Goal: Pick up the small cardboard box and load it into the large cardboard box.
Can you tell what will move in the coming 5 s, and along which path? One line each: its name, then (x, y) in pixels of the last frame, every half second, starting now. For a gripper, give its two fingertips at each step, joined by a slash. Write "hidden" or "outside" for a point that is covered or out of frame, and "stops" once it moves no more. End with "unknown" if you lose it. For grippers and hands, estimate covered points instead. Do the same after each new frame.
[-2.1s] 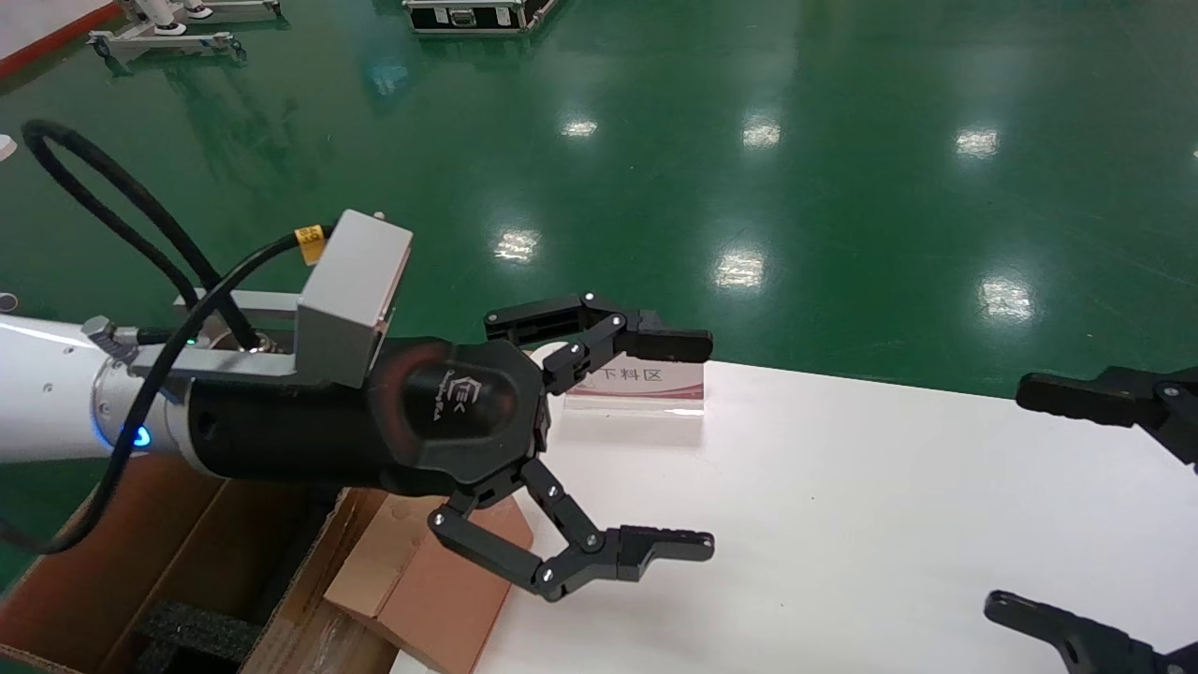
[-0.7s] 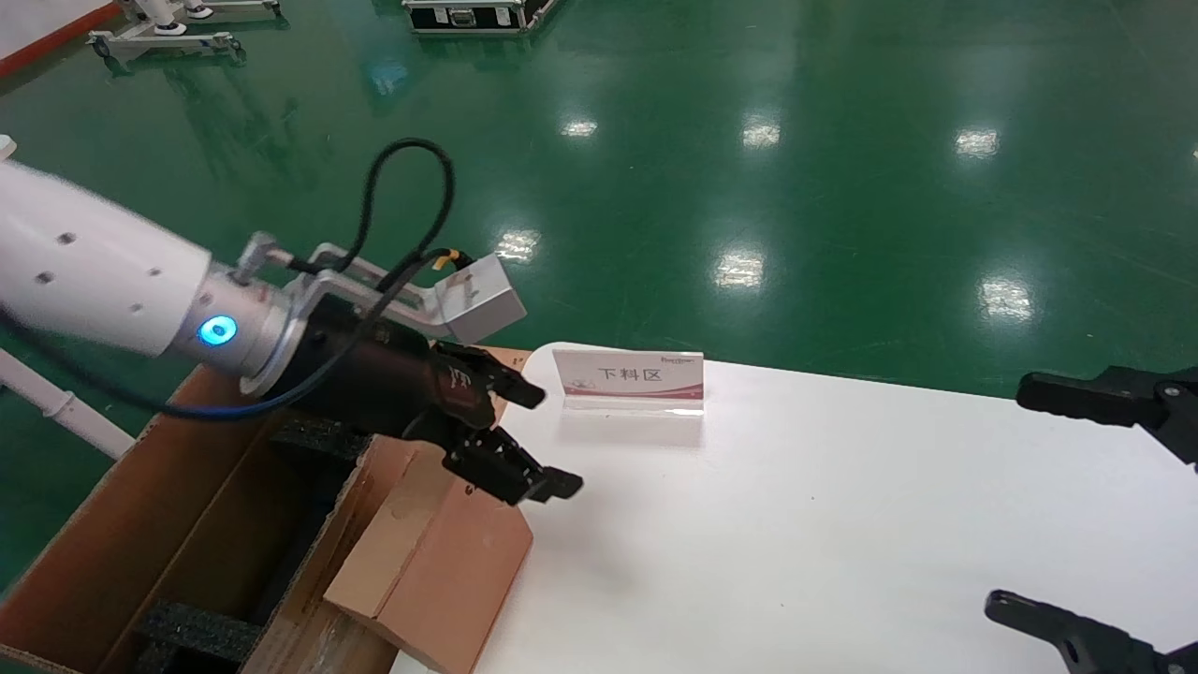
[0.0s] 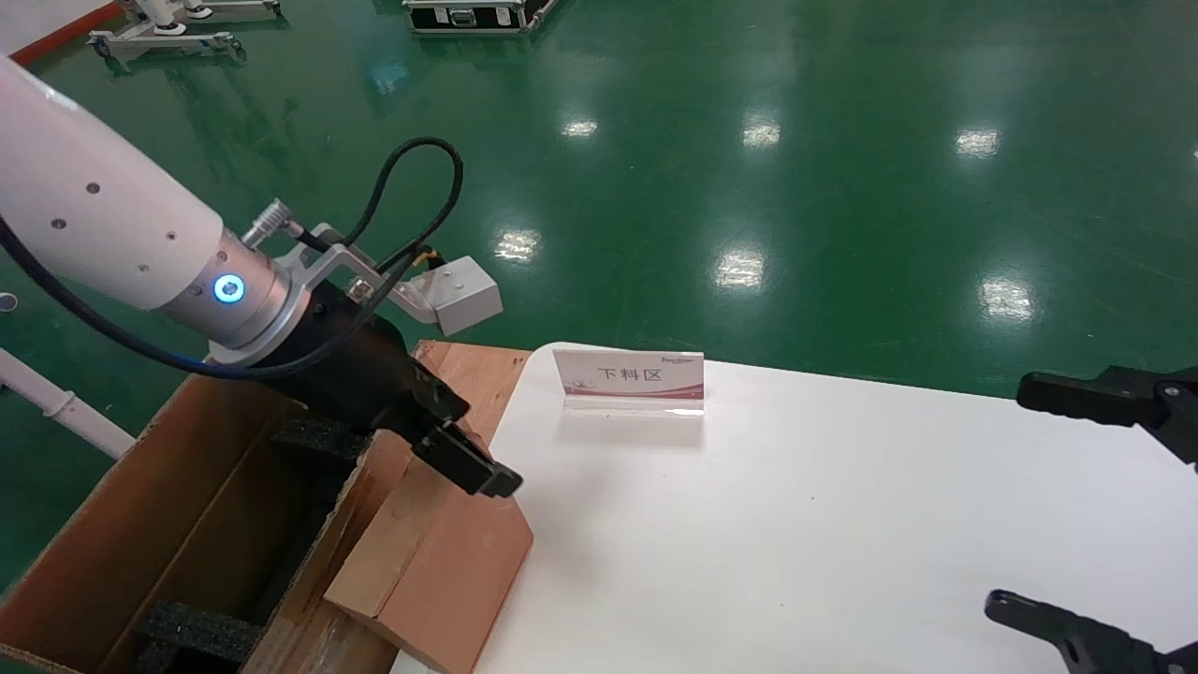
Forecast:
small cardboard box: (431, 550) (431, 550) (431, 550) (430, 550) (429, 549) (423, 547) (416, 543) (362, 281) (190, 283) (112, 419) (112, 469)
left gripper: (466, 412)/(517, 485) (401, 466)/(457, 515) (365, 512)/(432, 550) (366, 517)/(431, 552) (369, 518)/(432, 552) (375, 517)/(425, 545) (375, 513)/(420, 541) (296, 254)/(348, 280) (121, 246)/(178, 272) (50, 376)/(107, 402) (59, 435)/(114, 459)
right gripper: (1018, 391)/(988, 605) (1018, 391)/(988, 605) (1018, 391)/(988, 605) (1016, 392)/(986, 601) (1013, 393)/(983, 597) (988, 412)/(964, 557) (967, 447)/(957, 505) (966, 464)/(961, 487) (966, 468)/(962, 483) (965, 466)/(962, 484) (967, 451)/(959, 501)

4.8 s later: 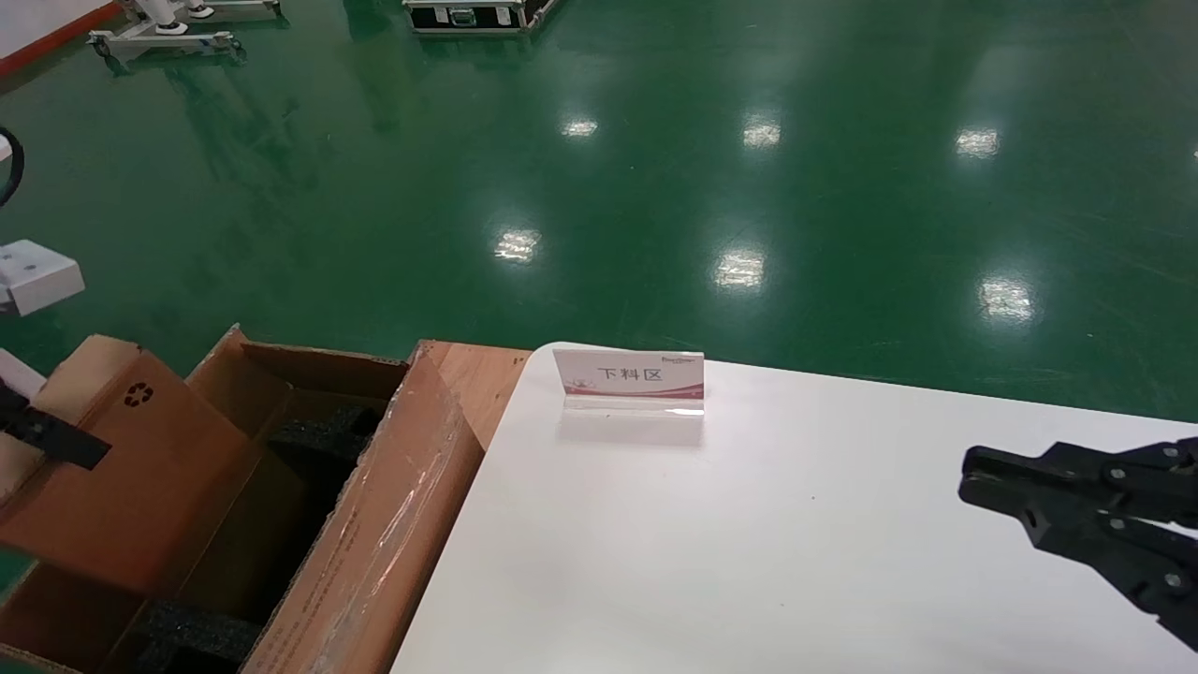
small cardboard box: (107, 466) (122, 476) (122, 478) (122, 480) (119, 485) (127, 487) (134, 497) (141, 507) (151, 514) (192, 514) (240, 513)
large open cardboard box: (247, 528) (247, 528) (245, 528) (244, 528) (237, 528) (228, 527) (216, 525) (219, 525) (235, 528) (242, 528) (247, 528)
left gripper: (49, 433)/(105, 457) (79, 440)/(133, 462) (79, 443)/(132, 465) (79, 446)/(131, 467) (85, 451)/(138, 471) (103, 451)/(157, 470) (113, 463)/(167, 482) (113, 474)/(165, 492) (111, 477)/(163, 496) (147, 441)/(204, 461) (193, 395)/(256, 417)
right gripper: (964, 462)/(960, 487) (973, 429)/(956, 530) (992, 413)/(970, 561) (1011, 398)/(983, 592) (1018, 391)/(988, 605) stops

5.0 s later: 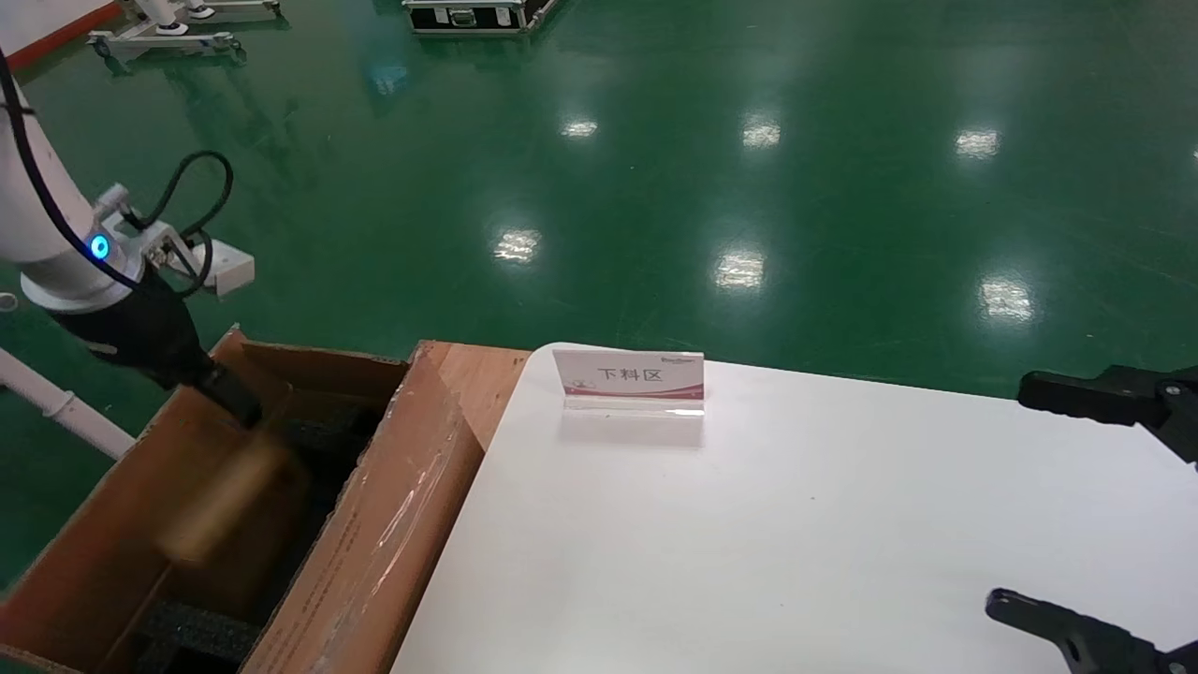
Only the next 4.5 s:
small cardboard box: (240, 513) (253, 540) (264, 562) stops
left gripper: (193, 395)/(256, 417) (249, 322)/(313, 366) (331, 277)/(390, 341) (502, 335)/(542, 424) (628, 374)/(653, 494) (713, 379)/(723, 541) (698, 331)/(702, 534) (708, 343)/(709, 543) stops

